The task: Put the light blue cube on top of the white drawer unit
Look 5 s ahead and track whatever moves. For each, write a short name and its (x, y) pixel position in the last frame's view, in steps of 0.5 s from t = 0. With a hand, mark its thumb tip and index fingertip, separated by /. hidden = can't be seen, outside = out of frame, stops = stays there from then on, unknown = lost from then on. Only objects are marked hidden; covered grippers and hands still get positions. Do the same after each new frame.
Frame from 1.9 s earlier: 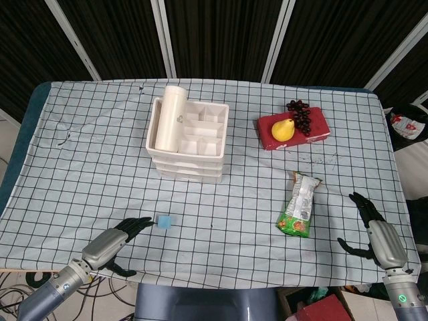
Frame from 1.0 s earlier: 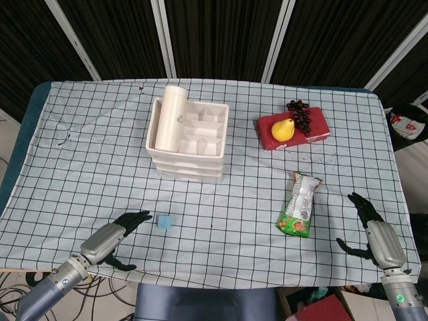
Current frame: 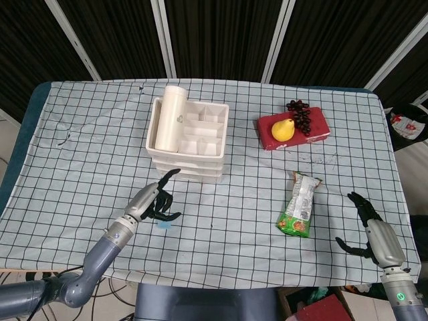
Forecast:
clear plastic drawer: (189, 140) (189, 140) (189, 140) (189, 140) (190, 139) (190, 146) (189, 154) (189, 154) (188, 154) (188, 155) (187, 164)
left robot hand: (181, 213)/(180, 170) (186, 209)/(185, 167) (193, 206)/(191, 165) (198, 205)/(196, 165) (201, 204)/(200, 164) (201, 207)/(201, 170) (189, 215)/(194, 185) (181, 216)/(189, 179) (167, 200)/(173, 167) (162, 199)/(166, 170) (157, 206)/(161, 181)

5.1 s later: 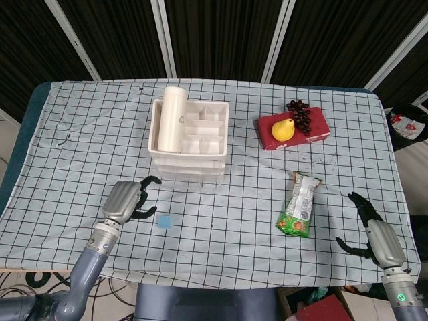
light blue cube: (164, 222) (164, 222) (164, 222) (164, 222) (164, 222) (167, 221) (167, 221) (167, 220) (167, 217) (168, 215) (178, 210)
left robot hand: (156, 207)/(160, 183) (156, 219)/(160, 173) (130, 235)/(139, 198) (136, 232)/(141, 204) (152, 228)/(155, 206) (163, 229)/(166, 208) (165, 231)/(169, 211) (166, 227)/(169, 207) (166, 224)/(169, 209) (166, 221)/(169, 207) (175, 217)/(180, 202)

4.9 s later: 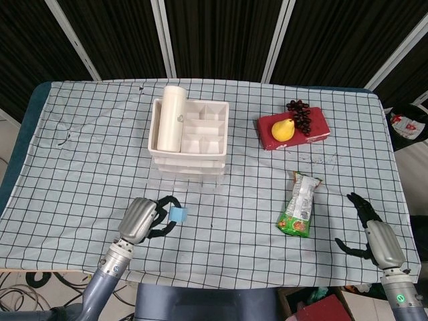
light blue cube: (177, 215) (181, 191) (182, 177) (181, 178) (181, 178) (181, 176) (182, 169) (182, 164) hidden hidden hidden
clear plastic drawer: (187, 166) (187, 166) (187, 166) (187, 166) (187, 166) (187, 164) (188, 157) (189, 147) (190, 139) stops
left robot hand: (175, 222)/(179, 207) (178, 199)/(182, 183) (180, 184)/(183, 169) (182, 188)/(183, 166) (178, 202)/(175, 200) (182, 214)/(180, 211) (188, 201)/(186, 199) (191, 187)/(188, 185) (188, 180)/(186, 178) (160, 194)/(165, 171) (99, 218)/(96, 175)

